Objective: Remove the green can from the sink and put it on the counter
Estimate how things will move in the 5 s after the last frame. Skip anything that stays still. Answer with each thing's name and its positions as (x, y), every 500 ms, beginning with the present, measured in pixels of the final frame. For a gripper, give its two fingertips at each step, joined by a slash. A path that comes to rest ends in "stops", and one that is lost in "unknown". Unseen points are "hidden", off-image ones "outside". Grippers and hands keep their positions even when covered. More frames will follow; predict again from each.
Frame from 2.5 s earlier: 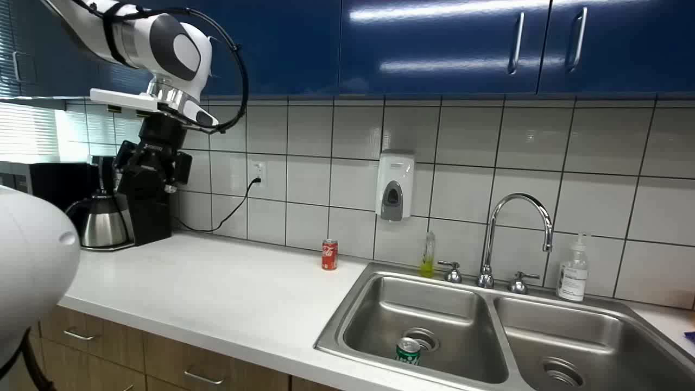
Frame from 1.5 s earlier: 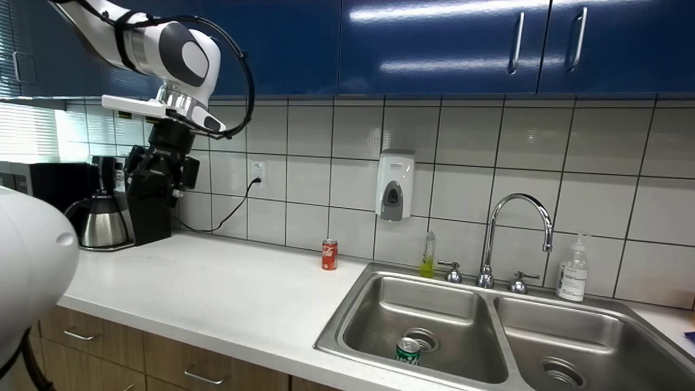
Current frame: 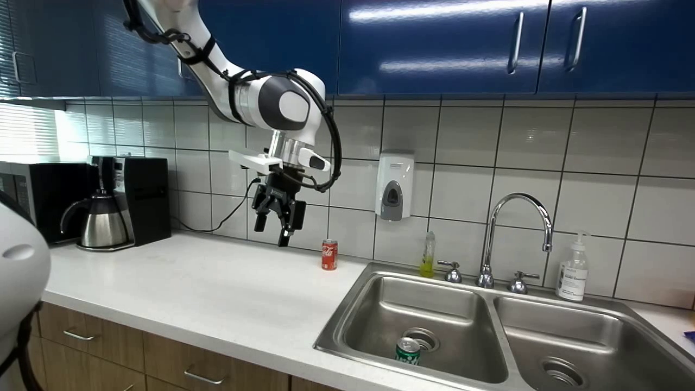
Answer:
gripper: (283, 246)/(259, 232) (307, 265)/(283, 249) (341, 292)/(315, 273) (364, 310)/(337, 291) (386, 317)/(359, 299) (404, 321)/(377, 304) (414, 336)/(387, 317) (413, 341)/(387, 322) (411, 350)/(385, 331) (414, 352)/(387, 333) (418, 362)/(391, 342)

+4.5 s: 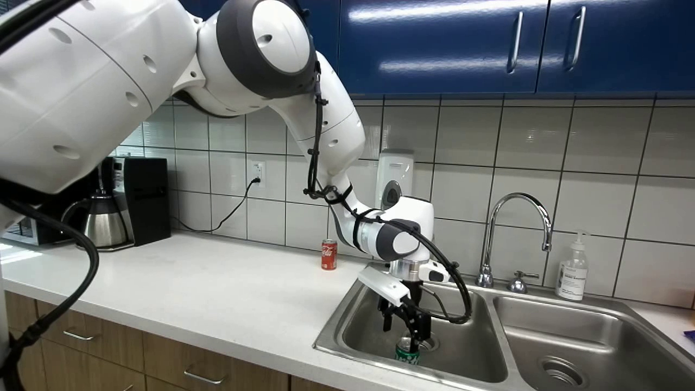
green soda can: (407, 355) (407, 355) (407, 355) (407, 355) (405, 355) (399, 347) (385, 326) (369, 304) (353, 286) (330, 274) (307, 275)
gripper: (413, 351)/(387, 332) (418, 362)/(391, 341) (420, 363)/(393, 343) (420, 367)/(393, 347) (416, 366)/(398, 352) (411, 361)/(393, 348) (394, 328)/(378, 317) (381, 300)/(364, 291) (373, 277)/(355, 269) (341, 271)/(323, 265) (314, 271)/(296, 265)

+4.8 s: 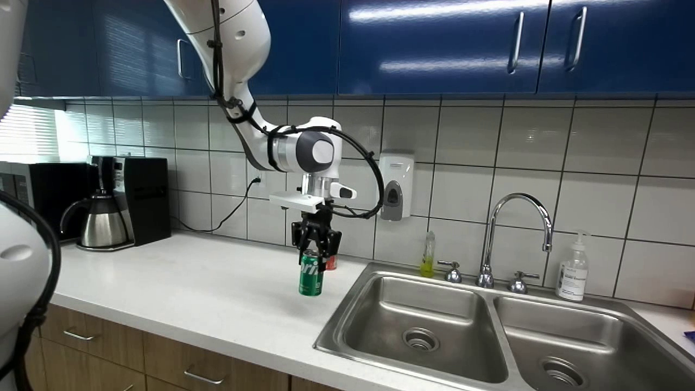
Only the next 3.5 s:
green soda can: (312, 273) (299, 280) (296, 294) (295, 298) stops
gripper: (322, 271)/(303, 265) (310, 277)/(292, 271) (307, 292)/(289, 286) (305, 296)/(287, 290) (308, 295)/(281, 286) (304, 281)/(277, 273) (302, 269)/(273, 260) unknown

